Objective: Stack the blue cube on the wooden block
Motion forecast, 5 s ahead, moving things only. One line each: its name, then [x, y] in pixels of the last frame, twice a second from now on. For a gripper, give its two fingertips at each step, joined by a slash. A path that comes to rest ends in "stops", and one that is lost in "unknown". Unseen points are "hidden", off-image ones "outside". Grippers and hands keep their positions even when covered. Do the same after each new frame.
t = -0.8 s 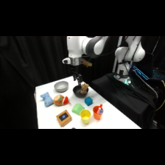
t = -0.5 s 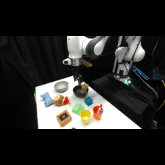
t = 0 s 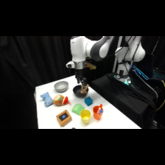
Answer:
blue cube: [88, 101] [88, 101] [88, 101] [88, 101] [88, 101] [88, 101] [88, 101] [88, 101] [89, 100] [89, 97] [85, 94]
gripper: [79, 83]/[84, 88] [83, 87]/[88, 93] [86, 92]/[91, 98] [86, 94]/[91, 101] [85, 95]/[90, 101] [87, 97]/[92, 103] [87, 98]/[92, 105] [87, 100]/[90, 104] [88, 100]/[91, 103] [89, 97]/[91, 100] [85, 92]/[88, 95]

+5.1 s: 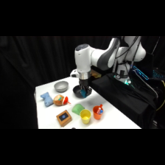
blue cube: [84, 93] [80, 93] [73, 96] [66, 101] [65, 104] [64, 107] [63, 112] [62, 114] stops
gripper: [84, 92]/[87, 95] [79, 92]/[83, 96] [72, 95]/[75, 99] [65, 99]/[69, 103] [64, 102]/[67, 106] [65, 105]/[68, 109] [63, 109]/[66, 114] [61, 113]/[64, 117] [61, 113]/[64, 118] [60, 111]/[65, 119] [60, 110]/[66, 119]

